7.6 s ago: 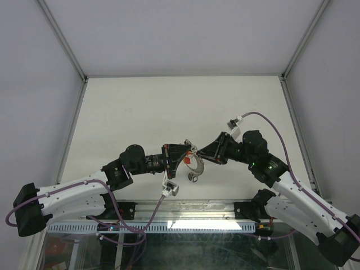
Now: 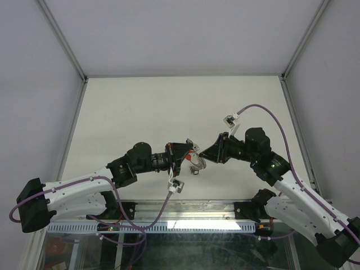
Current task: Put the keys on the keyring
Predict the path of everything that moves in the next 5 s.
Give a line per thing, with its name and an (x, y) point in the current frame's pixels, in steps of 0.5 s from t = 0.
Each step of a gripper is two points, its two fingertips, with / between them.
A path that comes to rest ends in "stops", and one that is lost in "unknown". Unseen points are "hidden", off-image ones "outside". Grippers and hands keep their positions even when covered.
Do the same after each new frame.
robot's right gripper: (200, 154)/(202, 153) (200, 155)/(202, 154) (200, 156)/(202, 155) (200, 156)/(201, 156) (201, 157)/(201, 157) (201, 157)/(201, 157) (204, 155)/(204, 155) (204, 155)/(206, 154) (205, 151)/(209, 150) (201, 154)/(204, 155) (198, 155)/(201, 156)

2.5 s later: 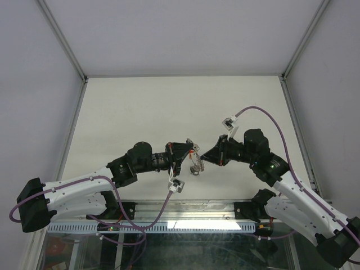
robot's right gripper: (201, 157)/(201, 157) (204, 155)/(204, 155) (204, 155)/(206, 154) (205, 151)/(209, 150) (201, 154)/(204, 155) (198, 155)/(201, 156) (199, 154)/(201, 155) (199, 153)/(201, 154) (202, 153)/(205, 155) (199, 150)/(202, 152) (199, 151)/(201, 152)

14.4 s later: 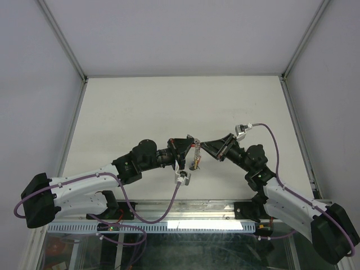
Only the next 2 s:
metal keyring with keys: (196, 154) (197, 154) (198, 153) (201, 152) (206, 151)
red-headed key: (196, 161) (199, 161) (200, 161) (201, 159) (211, 155)
robot's left gripper: (194, 141)/(194, 142) (194, 141)/(194, 142) (194, 140)/(194, 141) (195, 142)/(195, 147) (193, 140)/(196, 153)
robot's right gripper: (201, 143)/(201, 144) (200, 144)/(200, 144) (203, 142)/(203, 142) (205, 140)/(205, 140) (209, 140)/(209, 140)

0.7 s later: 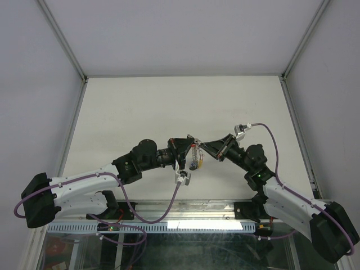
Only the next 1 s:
metal keyring with keys: (197, 154) (199, 153) (204, 151)
red-headed key: (200, 161) (200, 160) (207, 157)
robot's left gripper: (194, 141)/(194, 142) (194, 140)/(194, 141) (195, 142)/(196, 149)

